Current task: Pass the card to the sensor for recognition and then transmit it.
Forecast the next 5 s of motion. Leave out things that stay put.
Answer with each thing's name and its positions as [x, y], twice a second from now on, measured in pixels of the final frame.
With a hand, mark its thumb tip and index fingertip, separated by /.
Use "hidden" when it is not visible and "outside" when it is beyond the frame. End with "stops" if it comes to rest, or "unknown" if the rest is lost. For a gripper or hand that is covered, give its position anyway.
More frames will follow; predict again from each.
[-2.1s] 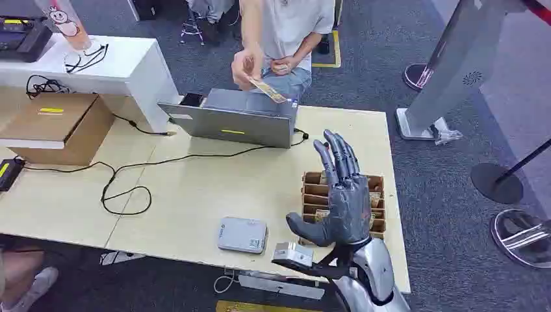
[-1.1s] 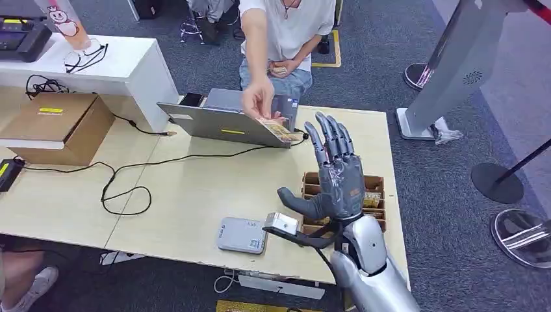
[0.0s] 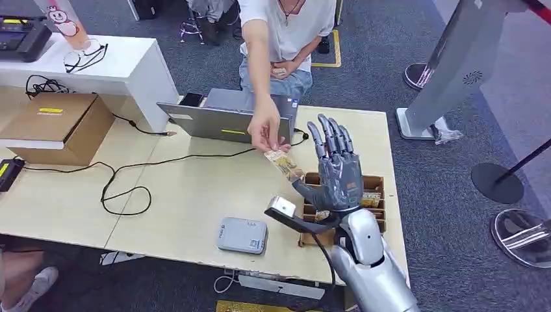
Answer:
yellow hotel card: [284, 165] [293, 158] [295, 155] [291, 157] [274, 164] [264, 172] [248, 192] [247, 202] [245, 209] [240, 214] [236, 220]
robot hand: [294, 182]/[309, 123] [305, 165]/[302, 149] [305, 159]/[305, 151] [300, 161]/[302, 152] [286, 169]/[291, 155] [278, 176]/[284, 161] [263, 192]/[268, 174] [261, 202]/[266, 183] [258, 206]/[263, 188] [255, 211]/[259, 194] [250, 218]/[255, 201]
human hand on the left: [274, 147]/[266, 151] [282, 149]/[273, 153] [282, 142]/[276, 159] [285, 19]/[286, 30] [277, 53]/[273, 66] [258, 44]/[248, 57] [246, 36]/[229, 42] [240, 41]/[224, 48] [241, 44]/[227, 54] [252, 40]/[243, 53] [266, 43]/[262, 57]
human hand on the right: [274, 65]/[272, 72] [275, 65]/[273, 72] [274, 65]/[271, 72] [276, 62]/[273, 69] [274, 53]/[268, 62] [253, 49]/[247, 58] [236, 48]/[227, 54] [230, 47]/[222, 52] [235, 49]/[227, 56] [251, 50]/[241, 60] [266, 53]/[256, 64]

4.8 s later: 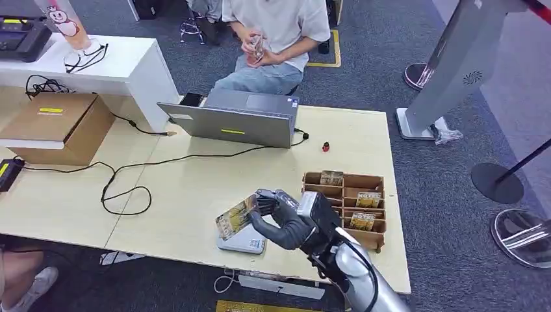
yellow hotel card: [238, 217] [232, 225] [229, 227] [226, 228] [227, 228] [229, 228] [230, 228] [231, 229] [232, 230] [231, 234] [230, 236]
robot hand: [252, 215]/[257, 197] [246, 223]/[251, 206] [243, 224]/[246, 208] [239, 224]/[242, 210] [240, 225]/[242, 211] [241, 225]/[244, 212] [242, 226]/[244, 212] [241, 226]/[243, 213] [240, 227]/[243, 213] [238, 230]/[241, 216] [237, 232]/[239, 218]
human hand on the left: [260, 36]/[256, 51] [275, 54]/[272, 66] [275, 46]/[272, 59] [274, 39]/[272, 52] [272, 41]/[271, 54] [271, 45]/[269, 58] [270, 54]/[267, 67] [270, 54]/[267, 67] [272, 46]/[269, 59] [275, 46]/[272, 58] [273, 54]/[270, 66]
human hand on the right: [261, 52]/[251, 62] [275, 55]/[265, 66] stops

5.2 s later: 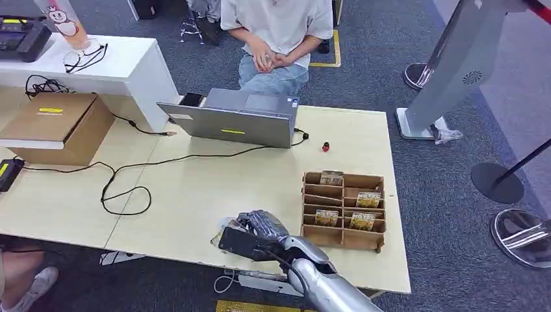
yellow hotel card: [231, 236] [232, 236] [238, 234] [246, 233] [247, 230] [249, 227] [248, 227] [247, 227] [245, 227] [243, 227] [238, 226]
robot hand: [237, 233]/[239, 219] [237, 233]/[238, 219] [243, 232]/[244, 219] [251, 230]/[252, 216] [254, 228]/[256, 214] [256, 226]/[259, 213] [255, 226]/[258, 212] [254, 226]/[257, 212] [252, 226]/[255, 212] [250, 226]/[253, 212] [245, 224]/[248, 210]

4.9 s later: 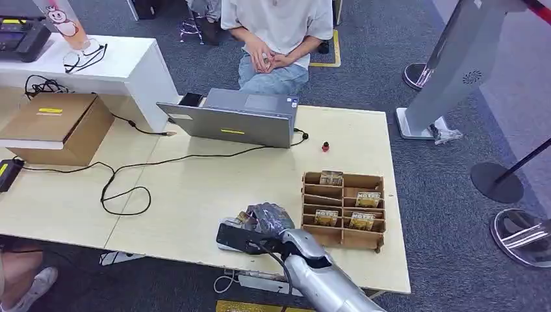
yellow hotel card: [239, 227] [234, 223] [235, 215] [239, 202] [245, 187] [259, 168] [274, 151] [278, 141] [282, 131] [288, 121] [303, 109]
robot hand: [246, 225]/[249, 211] [241, 221]/[243, 207] [245, 213]/[248, 198] [251, 202]/[255, 188] [259, 188]/[264, 174] [272, 172]/[279, 157] [285, 156]/[292, 142] [288, 147]/[295, 134] [291, 138]/[298, 125] [290, 133]/[300, 116] [279, 141]/[301, 104]
human hand on the left: [269, 54]/[265, 68] [270, 56]/[266, 69] [269, 47]/[266, 59] [269, 60]/[265, 71] [265, 67]/[262, 77] [260, 69]/[256, 79] [256, 71]/[251, 81] [256, 73]/[252, 83] stops
human hand on the right: [275, 56]/[265, 67] [275, 56]/[265, 67] [274, 54]/[264, 66] [280, 56]/[274, 70] [289, 50]/[283, 66] [298, 40]/[286, 62] [305, 40]/[285, 66] [300, 69]/[280, 89] [295, 97]/[276, 112] [293, 117]/[277, 127] [304, 102]/[299, 114]

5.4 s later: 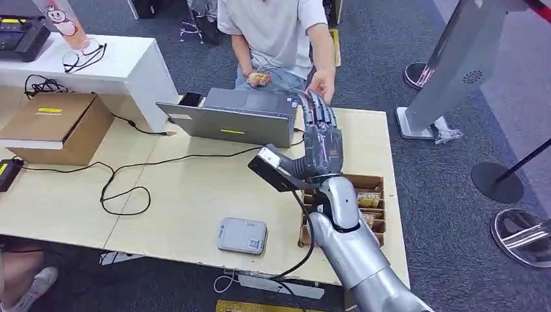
yellow hotel card: [315, 100] [280, 71] [268, 66] hidden hidden hidden [217, 60] [220, 45] [238, 53] [261, 47] [278, 48]
robot hand: [270, 147]/[301, 95] [270, 142]/[302, 93] [289, 148]/[297, 101] [309, 159]/[297, 111] [319, 178]/[307, 125] [324, 201]/[322, 142] [328, 224]/[336, 159] [320, 235]/[339, 165] [301, 231]/[323, 161] [292, 230]/[314, 162] [291, 230]/[312, 166]
human hand on the left: [257, 74]/[254, 84] [262, 64]/[260, 75] [263, 63]/[261, 74] [255, 60]/[250, 72] [245, 54]/[237, 67] [236, 49]/[229, 60] [227, 44]/[221, 53] [224, 33]/[218, 40] [242, 45]/[233, 50] [260, 40]/[254, 47] [275, 41]/[271, 50]
human hand on the right: [313, 90]/[317, 103] [281, 64]/[280, 77] [272, 59]/[269, 73] [257, 57]/[251, 71] [242, 56]/[235, 69] [231, 57]/[226, 69] [220, 58]/[218, 70] [221, 64]/[220, 74] [236, 65]/[235, 76] [266, 63]/[263, 74] [285, 61]/[282, 72]

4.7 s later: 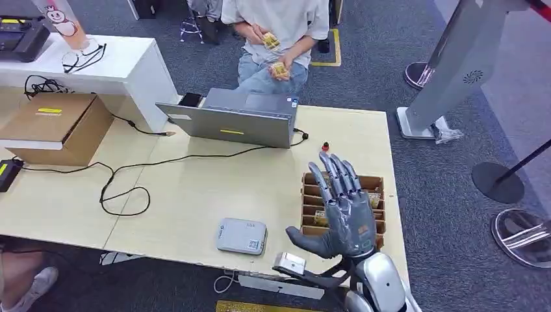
yellow hotel card: [269, 40] [284, 53] [285, 59] [283, 62] [277, 53] [272, 49] [277, 63] [276, 63] [273, 55] hidden hidden
robot hand: [290, 230]/[312, 164] [292, 230]/[313, 168] [304, 225]/[320, 169] [317, 218]/[328, 169] [324, 218]/[330, 169] [324, 221]/[327, 172] [323, 220]/[324, 174] [322, 212]/[325, 179] [322, 207]/[326, 189] [323, 205]/[325, 193] [324, 205]/[325, 193]
human hand on the left: [266, 34]/[263, 42] [280, 46]/[276, 54] [281, 51]/[277, 60] [278, 53]/[274, 62] [272, 46]/[268, 54] [269, 41]/[263, 51] [275, 53]/[267, 63] [272, 57]/[267, 68] [266, 54]/[265, 69] stops
human hand on the right: [279, 63]/[275, 74] [288, 59]/[286, 71] [287, 58]/[284, 69] [283, 57]/[280, 69] [283, 59]/[279, 71] [281, 63]/[277, 75] [281, 63]/[276, 74] [279, 57]/[274, 70] [273, 49]/[268, 64] [270, 53]/[265, 66] [270, 54]/[266, 67]

